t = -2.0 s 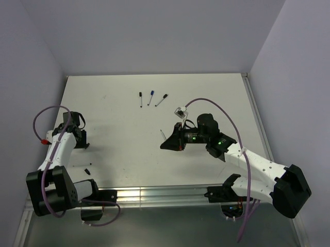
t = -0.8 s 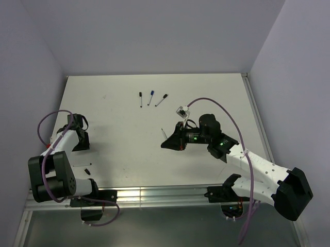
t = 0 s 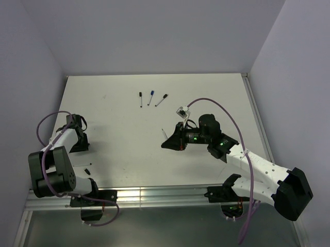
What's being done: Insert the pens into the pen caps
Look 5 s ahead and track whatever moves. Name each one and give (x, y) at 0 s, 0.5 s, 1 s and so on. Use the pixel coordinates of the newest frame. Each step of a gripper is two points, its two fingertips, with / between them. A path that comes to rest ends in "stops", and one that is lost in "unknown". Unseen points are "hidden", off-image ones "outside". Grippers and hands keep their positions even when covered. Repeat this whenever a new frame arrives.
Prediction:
white pen: (165, 135) (165, 135) (166, 134) (165, 132) (161, 125) (152, 111) (146, 107) (143, 107) stops
black pen cap: (87, 146) (88, 145) (88, 144) (96, 129) (114, 97) (131, 92) (133, 90) (133, 92) (136, 93) (137, 94) (138, 95)
robot's left gripper: (84, 149)/(84, 144) (83, 148)/(83, 143) (83, 147)/(83, 144) (86, 141)/(86, 140) (112, 93)/(113, 92) (131, 90)/(131, 90) (131, 88)/(131, 88) (132, 87)/(132, 87) (134, 89)/(134, 89) (136, 90)/(136, 90) (137, 91)/(137, 91)
robot's right gripper: (162, 145)/(162, 145) (162, 145)/(162, 145) (162, 145)/(162, 144) (164, 144)/(164, 144) (158, 135)/(158, 134) (144, 121)/(145, 120) (140, 115)/(141, 115) (138, 118)/(138, 117) stops

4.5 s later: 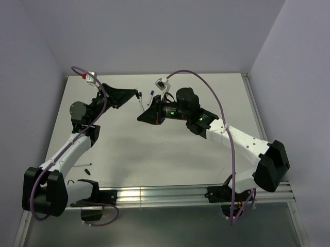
white pen: (142, 107) (143, 107) (143, 107) (143, 107) (143, 107) (145, 107) (148, 107) (153, 111) (158, 117) (161, 122) (162, 126)
black pen cap: (137, 94) (138, 95) (138, 95) (139, 96) (139, 97) (141, 98) (145, 98) (150, 103) (156, 109) (159, 113) (160, 118)
robot's left gripper: (136, 90)/(136, 90) (137, 91)/(137, 91) (137, 92)/(137, 92) (137, 92)/(138, 92) (138, 92)/(138, 92) (140, 94)/(140, 94) (143, 95)/(144, 95) (154, 96)/(154, 97) (157, 105)/(157, 106) (160, 110)/(160, 111) (160, 115)/(161, 116)
robot's right gripper: (138, 119)/(138, 118) (138, 119)/(139, 118) (139, 119)/(139, 118) (139, 119)/(139, 119) (139, 119)/(140, 119) (141, 119)/(141, 118) (142, 117)/(143, 117) (151, 118)/(152, 117) (154, 126)/(155, 125) (155, 131)/(155, 130) (156, 136)/(156, 135)

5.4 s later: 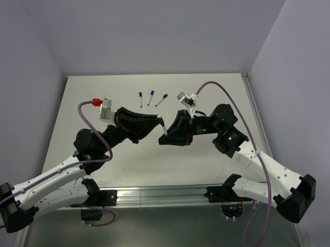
white pen: (164, 130) (165, 131) (164, 126) (165, 123) (167, 124) (167, 117) (169, 113) (167, 111) (162, 114) (159, 115) (159, 116)
black pen cap: (161, 121) (161, 122) (160, 117) (162, 114) (163, 116) (163, 110) (166, 104) (164, 102) (159, 105) (156, 106) (156, 107)
robot's left gripper: (162, 119)/(162, 120) (164, 121)/(164, 122) (161, 116)/(161, 117) (164, 112)/(164, 113) (165, 114)/(165, 114) (163, 114)/(165, 116) (153, 113)/(161, 117) (149, 108)/(159, 115) (155, 99)/(166, 107) (156, 97)/(163, 102) (162, 103)/(163, 104)
robot's right gripper: (159, 140)/(159, 139) (160, 143)/(160, 142) (159, 137)/(159, 136) (161, 131)/(162, 131) (164, 132)/(165, 131) (162, 131)/(162, 130) (162, 124)/(162, 122) (159, 121)/(160, 120) (155, 125)/(155, 124) stops

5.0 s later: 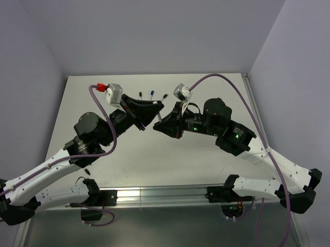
white pen: (159, 116) (158, 121) (158, 122) (157, 121) (159, 119) (161, 116) (160, 119) (159, 124) (159, 122) (160, 117) (159, 108)
black pen cap: (156, 107) (154, 113) (153, 113) (152, 112) (154, 110) (156, 108) (156, 111) (155, 116) (153, 117) (151, 117) (157, 130)
robot's left gripper: (162, 103)/(163, 104) (161, 110)/(162, 111) (161, 111)/(162, 112) (162, 111)/(162, 112) (161, 107)/(162, 108) (163, 106)/(164, 106) (167, 110)/(168, 111) (164, 116)/(165, 117) (161, 116)/(162, 117) (158, 115)/(158, 116) (174, 150)/(174, 152)
robot's right gripper: (154, 126)/(154, 124) (153, 132)/(153, 131) (153, 133)/(153, 132) (153, 133)/(152, 132) (154, 128)/(154, 127) (157, 126)/(158, 125) (157, 130)/(158, 129) (153, 136)/(154, 135) (155, 134)/(156, 133) (156, 125)/(156, 125) (149, 102)/(149, 101)

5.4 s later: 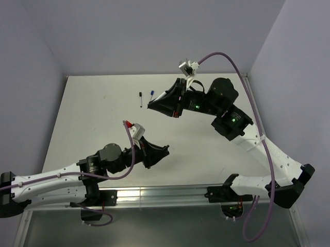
white pen: (158, 98) (167, 104) (168, 108) (170, 110) (173, 112) (174, 114) (174, 113) (173, 112) (172, 112) (169, 111) (168, 111)
black pen cap: (166, 147) (152, 138) (148, 130) (146, 126) (145, 126) (145, 127) (147, 131) (149, 132) (152, 127) (153, 125) (153, 124)
robot's left gripper: (168, 150)/(169, 151) (151, 136)/(152, 137) (148, 126)/(149, 127) (149, 128)/(150, 129) (147, 127)/(148, 128) (148, 129)/(148, 130) (149, 133)/(150, 134) (153, 137)/(153, 138) (156, 129)/(156, 130) (156, 127)/(156, 129) (156, 126)/(156, 127)
robot's right gripper: (148, 104)/(148, 103) (159, 109)/(159, 108) (160, 115)/(160, 114) (164, 114)/(164, 113) (165, 117)/(166, 117) (166, 118)/(167, 117) (167, 117)/(168, 116) (164, 118)/(165, 118) (162, 117)/(163, 116) (159, 117)/(160, 116) (158, 118)/(158, 117)

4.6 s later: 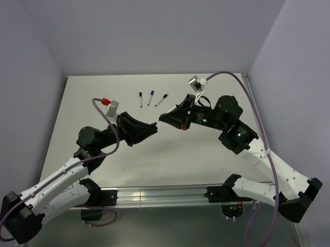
white pen: (169, 111) (168, 111) (168, 110) (168, 110) (168, 111) (166, 109) (164, 108) (161, 111) (159, 113) stops
black pen cap: (153, 125) (153, 123) (153, 122) (153, 122) (153, 122) (152, 121) (150, 120) (149, 123) (147, 125) stops
robot's left gripper: (156, 127)/(156, 129) (156, 126)/(156, 127) (156, 125)/(156, 126) (156, 125)/(157, 126) (156, 124)/(156, 125) (156, 123)/(156, 124) (154, 123)/(154, 124) (152, 125)/(152, 127) (151, 128)/(151, 130) (150, 130)/(150, 131) (150, 131)/(149, 133)
robot's right gripper: (159, 117)/(160, 116) (158, 118)/(158, 118) (158, 116)/(159, 115) (158, 116)/(159, 115) (158, 117)/(158, 116) (156, 115)/(157, 115) (153, 115)/(154, 114) (151, 117)/(151, 116) (150, 120)/(150, 119) stops

